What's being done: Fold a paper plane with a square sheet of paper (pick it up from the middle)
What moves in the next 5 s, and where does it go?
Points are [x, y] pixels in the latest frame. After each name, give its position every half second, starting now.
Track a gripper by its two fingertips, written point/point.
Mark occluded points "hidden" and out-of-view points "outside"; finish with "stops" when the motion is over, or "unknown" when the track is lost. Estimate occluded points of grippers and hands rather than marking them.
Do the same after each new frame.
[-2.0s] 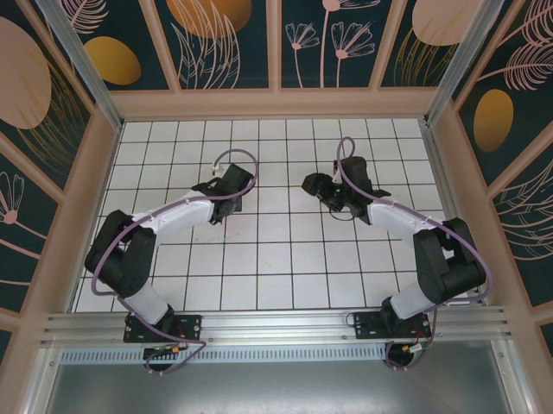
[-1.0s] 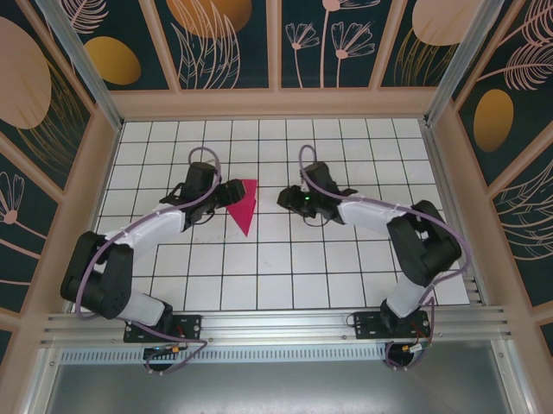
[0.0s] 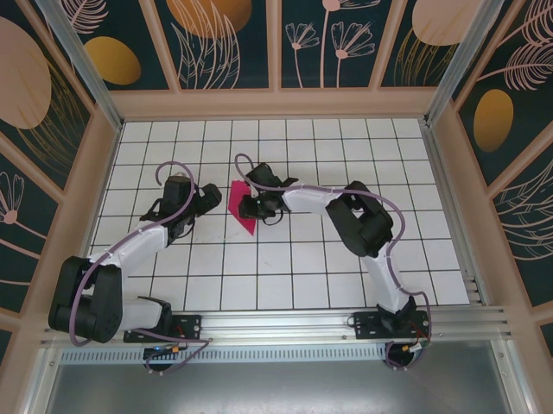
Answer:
red folded paper: [245, 204] [264, 218] [264, 218] [264, 218] [269, 219] [270, 220] stops
robot's left gripper: [190, 207]/[214, 193] [197, 203]/[220, 190] [205, 204]/[226, 192] [220, 212]/[236, 198] [241, 226]/[253, 213] [249, 233]/[260, 220] [257, 229]/[264, 220] [264, 224]/[264, 223] [265, 221]/[265, 220] stops
robot's right gripper: [243, 215]/[249, 215] [265, 225]/[272, 223] [268, 226]/[275, 227] [272, 226]/[278, 228] [276, 226]/[282, 228] [279, 225]/[284, 228] [279, 225]/[284, 228] [278, 222]/[287, 226] [273, 221]/[286, 216] [274, 238]/[284, 229] [273, 226]/[279, 219]

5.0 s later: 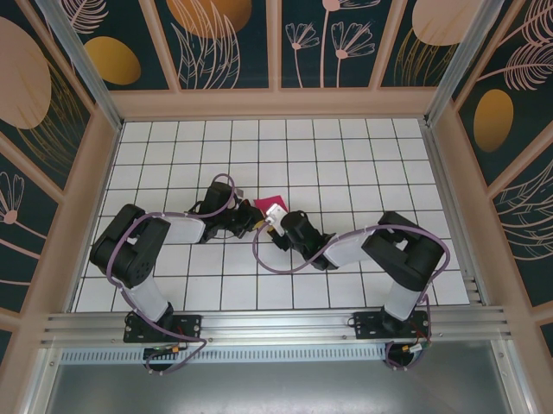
robot's left gripper: [265, 219]/[265, 219] [263, 215]/[267, 209] [240, 194]/[247, 184] [242, 212]/[249, 203] [257, 217]/[263, 212] [260, 219]/[265, 214] [266, 220]/[269, 217] [273, 216]/[276, 213] stops
robot's right gripper: [272, 226]/[279, 219] [274, 223]/[274, 223] [273, 223]/[274, 223] [277, 215]/[277, 215] [280, 214]/[281, 214] [279, 221]/[279, 221] [282, 224]/[283, 224] [284, 226]/[284, 226] [279, 224]/[283, 225] stops

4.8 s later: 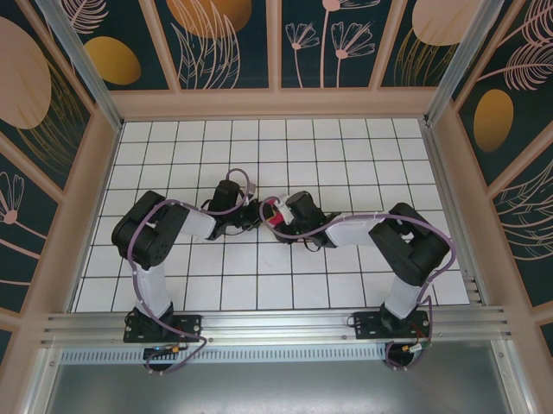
robot's left gripper: [273, 216]/[276, 214] [273, 216]/[276, 214] [254, 197]/[258, 194] [249, 200]/[253, 196] [249, 206]/[252, 203] [265, 215]/[267, 213] [266, 217]/[268, 215] [267, 220]/[270, 218] stops

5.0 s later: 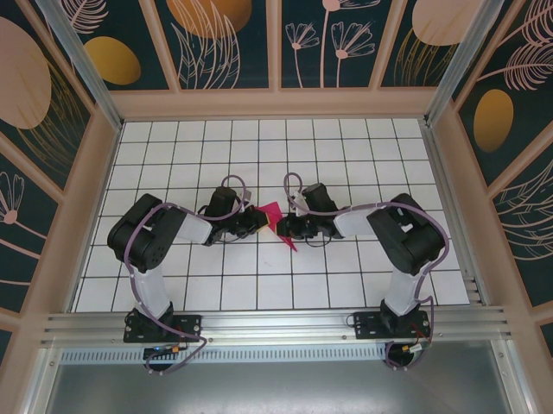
red folded paper: [275, 222] [276, 223] [275, 221] [275, 220] [276, 220] [276, 220] [277, 220] [277, 220] [284, 219] [287, 219] [282, 219]
robot's left gripper: [268, 222]/[269, 221] [268, 221]/[271, 219] [269, 215]/[271, 213] [273, 221]/[274, 220] [275, 223]/[275, 223] [274, 223]/[275, 223] [274, 223]/[275, 223] [272, 220]/[276, 218] [275, 217]/[278, 216] [282, 225]/[284, 224] [280, 222]/[281, 222]
robot's right gripper: [276, 231]/[279, 232] [281, 235]/[281, 235] [278, 230]/[278, 230] [280, 232]/[280, 232] [280, 232]/[280, 232] [280, 231]/[282, 232] [281, 234]/[284, 235] [284, 235]/[284, 235] [288, 236]/[288, 236] [292, 233]/[292, 233] [287, 233]/[287, 233]

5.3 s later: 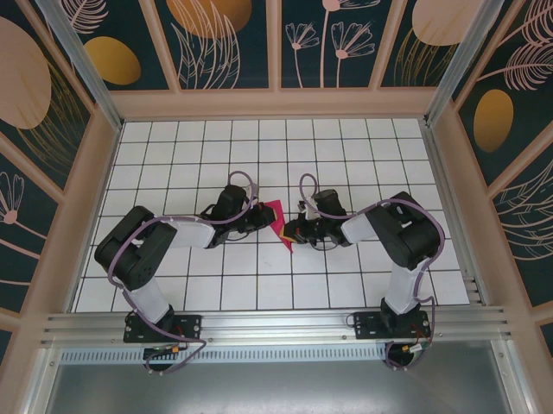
robot's left gripper: [275, 216]/[276, 216] [274, 226]/[275, 226] [274, 225]/[275, 225] [275, 225]/[276, 225] [274, 223]/[278, 221] [280, 229]/[281, 228] [281, 231]/[282, 231] [283, 229]/[284, 229] stops

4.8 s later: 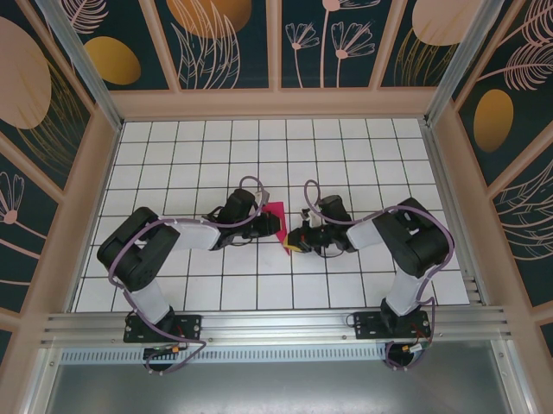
robot's right gripper: [285, 244]/[285, 244] [288, 242]/[288, 243] [288, 242]/[288, 243] [289, 233]/[289, 233] [286, 239]/[287, 239] [290, 239]/[290, 239] [295, 244]/[296, 244] [299, 246]/[299, 246] [291, 243]/[291, 243] [299, 245]/[299, 245] [292, 238]/[292, 238]

